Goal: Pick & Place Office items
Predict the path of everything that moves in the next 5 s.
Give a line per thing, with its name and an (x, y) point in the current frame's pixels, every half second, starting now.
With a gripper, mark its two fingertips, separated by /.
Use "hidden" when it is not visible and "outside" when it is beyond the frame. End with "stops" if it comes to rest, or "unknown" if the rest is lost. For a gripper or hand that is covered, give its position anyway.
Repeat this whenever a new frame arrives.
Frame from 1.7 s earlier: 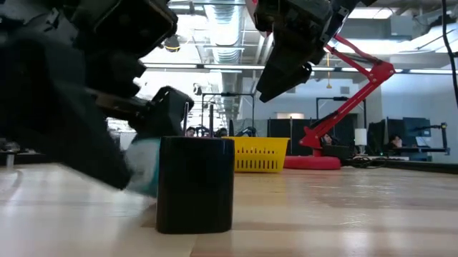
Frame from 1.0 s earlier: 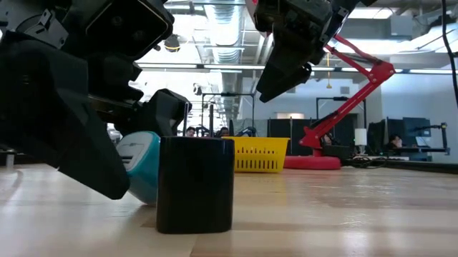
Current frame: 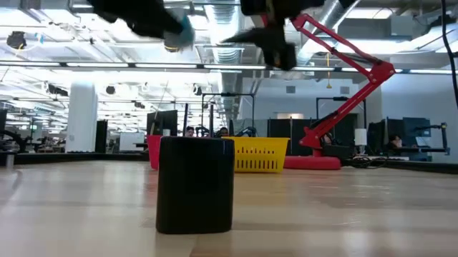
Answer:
teal and white USB charger: (178, 30) (181, 18) (185, 6) (187, 3) (189, 4) (189, 5) (188, 5) (188, 4) (188, 4) (188, 4) hidden
robot's left gripper: (190, 45)/(183, 36) (176, 17)/(182, 19) (187, 12)/(194, 15) (187, 12)/(194, 15) (187, 12)/(194, 16) (188, 14)/(195, 18) (184, 15)/(192, 19) stops
robot's right gripper: (211, 10)/(222, 48) outside/(205, 24) outside/(202, 25) outside/(202, 27) outside/(202, 27) outside/(181, 26) outside/(186, 30) (179, 1)/(185, 23) (178, 1)/(184, 20) outside/(182, 25) (177, 5)/(181, 20)

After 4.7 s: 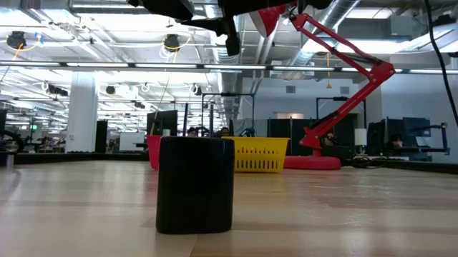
teal and white USB charger: (188, 4) hidden hidden hidden hidden hidden hidden hidden (158, 9) (175, 71) hidden
robot's left gripper: (182, 14)/(191, 18) (182, 12)/(190, 16) outside outside outside outside outside outside outside (180, 79)/(183, 74) (182, 126)/(185, 124)
robot's right gripper: outside/(182, 22) (177, 5)/(181, 20) (173, 4)/(176, 20) outside outside outside outside outside outside/(198, 25) outside/(219, 23) (216, 4)/(229, 43)

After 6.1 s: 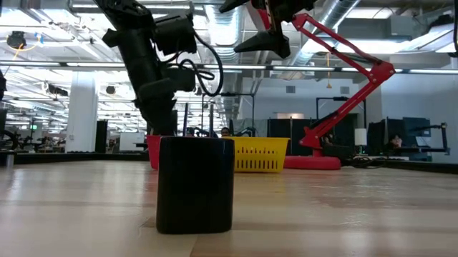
robot's left gripper: (171, 143)/(173, 143) (169, 147)/(171, 147) (170, 147)/(172, 147) (171, 147)/(173, 146) (172, 146)/(175, 146) (173, 120)/(175, 116) (170, 62)/(172, 41) (140, 29)/outside (136, 39)/(127, 0) (138, 37)/outside (141, 36)/outside
robot's right gripper: (221, 14)/(234, 51) (221, 15)/(235, 51) (223, 17)/(236, 53) (223, 18)/(236, 54) (224, 20)/(238, 55) (233, 31)/(247, 64) (229, 90)/(235, 114) (234, 133)/(216, 138) (239, 144)/(213, 140) (229, 138)/(199, 133) (237, 161)/(201, 153)

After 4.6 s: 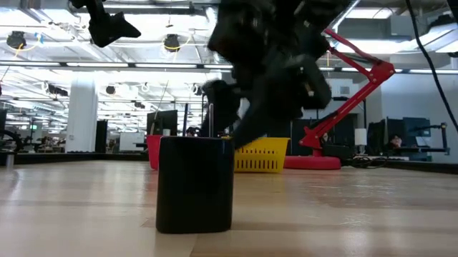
robot's left gripper: (139, 36)/outside (143, 37)/(137, 0) (147, 38)/(142, 0) (147, 37)/outside outside outside outside outside outside outside (159, 68)/(160, 61)
robot's right gripper: (229, 145)/(199, 141) (232, 170)/(197, 161) (226, 188)/(201, 182) (222, 178)/(211, 176) outside outside outside outside outside (197, 10)/(201, 54) (190, 26)/(204, 50)

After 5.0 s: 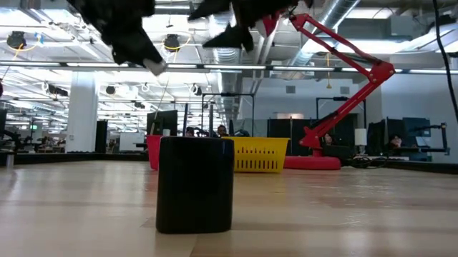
small white charger: (155, 65) (171, 109) (184, 121) hidden hidden hidden hidden hidden hidden hidden hidden
robot's left gripper: (159, 68)/(160, 61) (174, 112)/(176, 108) (188, 121)/(192, 119) (186, 135)/(190, 135) (184, 143)/(188, 144) (184, 144)/(188, 145) (183, 148)/(187, 149) (187, 149)/(192, 150) (186, 149)/(191, 151) (190, 93)/(196, 89) (178, 30)/(177, 12)
robot's right gripper: (190, 26)/(204, 50) outside/(219, 11) outside/(244, 6) outside/(236, 19) outside/(234, 23) outside/(234, 23) outside/(234, 23) outside/(234, 23) outside/(234, 24) outside/(237, 31) (226, 41)/(235, 69)

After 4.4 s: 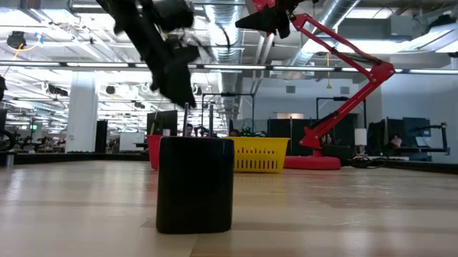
black wall charger: (195, 183) (195, 183) (195, 183) (195, 183) (195, 183) (195, 182) (193, 180) (191, 133) (203, 1) hidden hidden
robot's left gripper: (188, 113)/(194, 111) (180, 38)/(180, 23) (166, 13)/outside outside outside outside outside outside (166, 6)/outside (204, 2)/outside outside
robot's right gripper: outside/(235, 24) (229, 36)/(238, 63) (221, 17)/(227, 59) (233, 32)/(228, 80) (183, 85)/(191, 116) (194, 152)/(195, 161) (203, 168)/(201, 170) (191, 137)/(196, 148) outside outside outside

